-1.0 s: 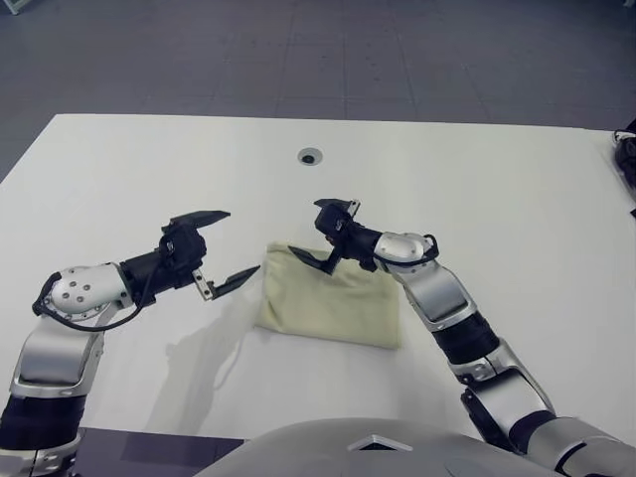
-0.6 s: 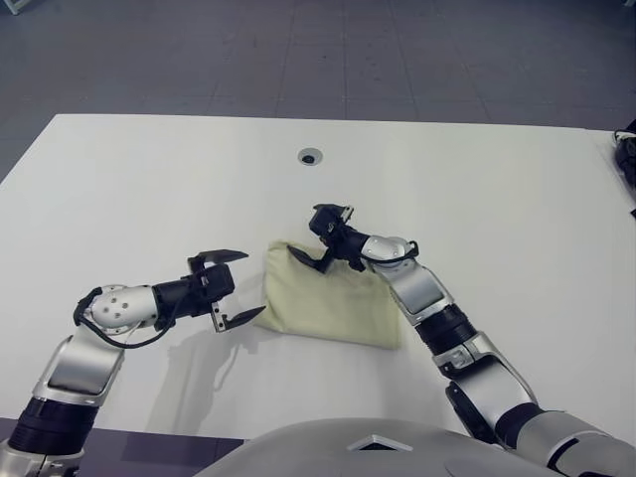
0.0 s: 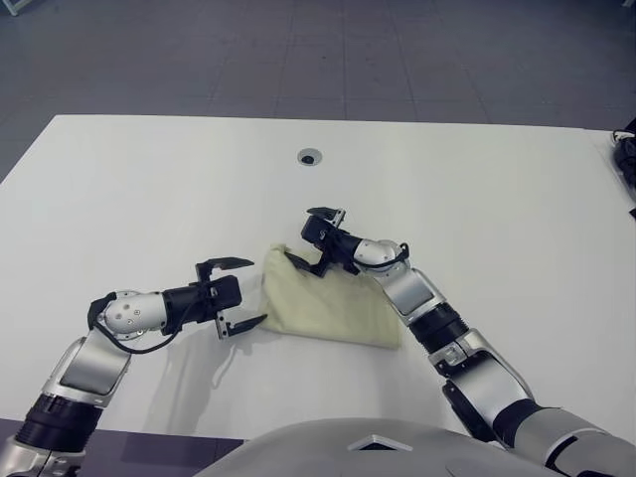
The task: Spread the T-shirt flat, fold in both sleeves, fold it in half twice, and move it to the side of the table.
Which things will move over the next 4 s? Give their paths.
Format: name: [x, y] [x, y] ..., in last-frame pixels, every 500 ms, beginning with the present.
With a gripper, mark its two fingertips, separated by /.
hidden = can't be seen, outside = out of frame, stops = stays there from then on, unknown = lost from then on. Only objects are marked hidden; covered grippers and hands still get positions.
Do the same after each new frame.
folded pale yellow T-shirt: [331, 297] [331, 298] [334, 297] [334, 297] [339, 286] [409, 255] [506, 236] [513, 237] [513, 237]
left gripper: [254, 263]/[268, 314] [228, 267]/[230, 323] [223, 230]/[245, 279] [136, 125]/[199, 129] [129, 123]/[194, 124] [130, 138]/[195, 140] [123, 151]/[190, 154] [140, 133]/[217, 142] [177, 110]/[266, 127]
right gripper: [284, 252]/[306, 211] [288, 249]/[309, 207] [308, 212]/[342, 178] [291, 238]/[320, 199] [288, 304]/[302, 257] [362, 255]/[393, 225] [464, 198]/[524, 192] [483, 141]/[558, 137] [498, 51]/[599, 39]

